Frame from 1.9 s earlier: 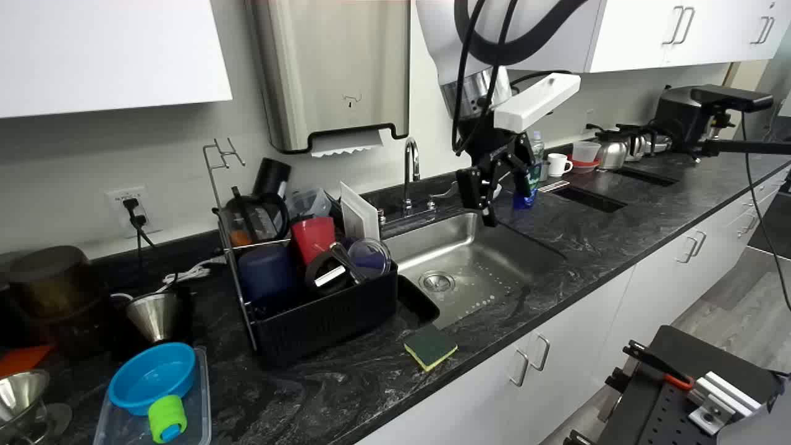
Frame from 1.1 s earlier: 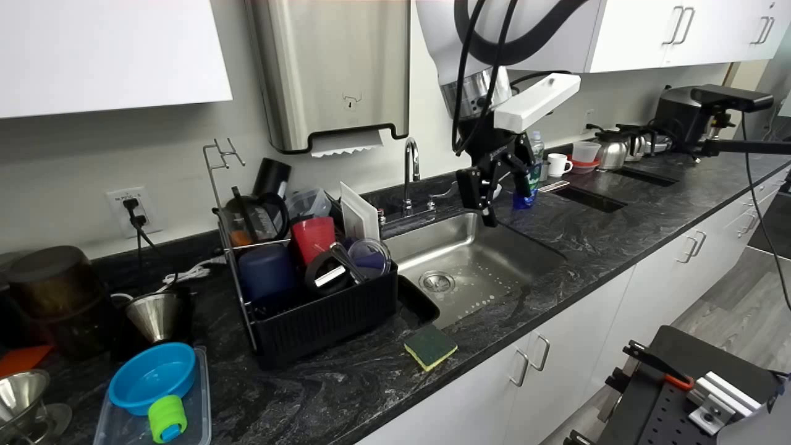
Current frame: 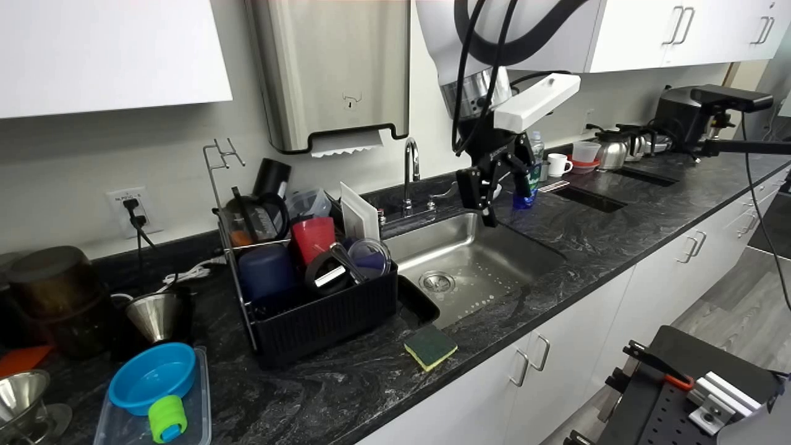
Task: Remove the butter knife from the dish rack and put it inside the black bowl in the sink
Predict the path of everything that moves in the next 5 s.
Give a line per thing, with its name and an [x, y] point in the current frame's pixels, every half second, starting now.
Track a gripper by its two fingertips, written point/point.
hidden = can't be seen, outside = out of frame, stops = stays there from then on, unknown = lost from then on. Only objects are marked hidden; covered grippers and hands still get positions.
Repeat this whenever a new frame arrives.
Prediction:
gripper: [521, 196]/[492, 224] [521, 196]/[492, 224] [521, 196]/[492, 224] [521, 196]/[492, 224] [521, 196]/[492, 224] [521, 196]/[492, 224] [512, 202]/[483, 227] [488, 212]/[465, 230] [465, 219]/[455, 235] [444, 226]/[448, 242] [443, 226]/[448, 242]

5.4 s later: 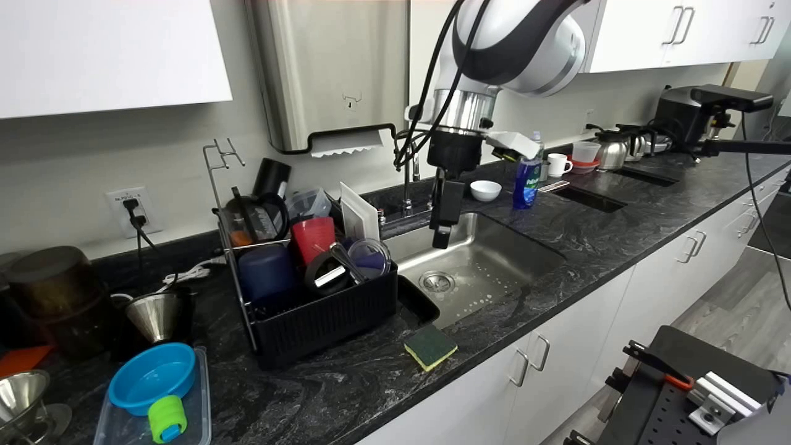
silver butter knife: [358, 276] [358, 276] [358, 276] [358, 276] [358, 276] [358, 276] [359, 276] [361, 271] [359, 253] [359, 232] [365, 215]
gripper: [435, 228]/[440, 246] [397, 245]/[407, 268] [363, 245]/[382, 271] [348, 241]/[374, 267] [335, 245]/[362, 270] [326, 252]/[348, 273] [329, 257]/[336, 263] [332, 257]/[336, 260] [327, 230]/[330, 234] [323, 204]/[326, 207] [329, 189]/[331, 193]

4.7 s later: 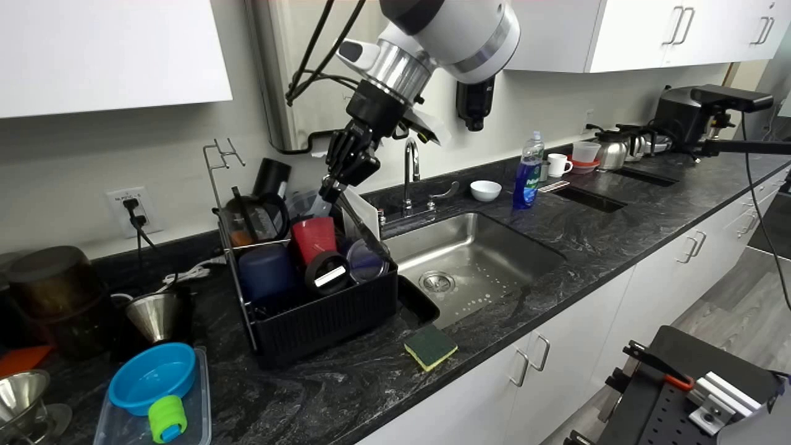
silver butter knife: [361, 224] [377, 210] [407, 203] [441, 205] [460, 215] [464, 225] [460, 236] [446, 246] [433, 255] [423, 263] [413, 271]
gripper: [326, 197]/[329, 200] [337, 184]/[339, 188] [372, 182]/[374, 185] [406, 189]/[408, 192] [429, 202]/[430, 205] [435, 212]/[436, 215] [428, 219]/[429, 222] [415, 224]/[414, 227] [401, 232]/[399, 235] [391, 236]/[388, 239] [389, 241]/[387, 243]

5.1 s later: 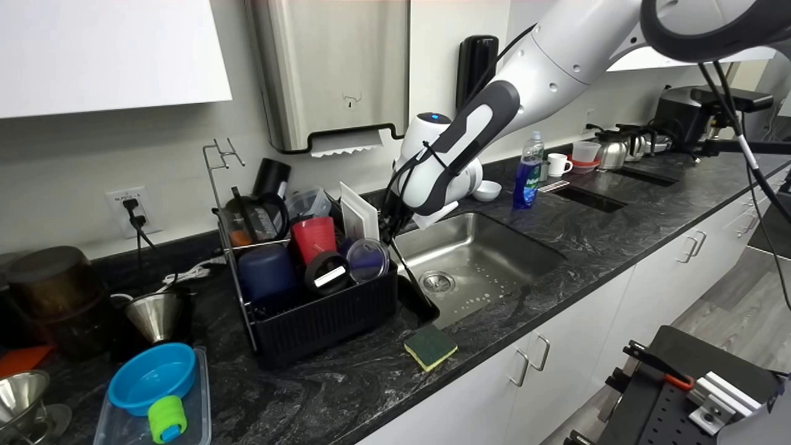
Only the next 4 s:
silver butter knife: [410, 273] [410, 278] [410, 283] [410, 289] [408, 301] [407, 309] stops
gripper: [389, 242]/[386, 244] [392, 248]/[389, 250] [393, 253]/[390, 254] [393, 255]/[390, 257] [396, 255]/[389, 258] [402, 249]/[383, 257] [398, 244]/[376, 254] [407, 223]/[385, 233] [432, 218]/[411, 229]

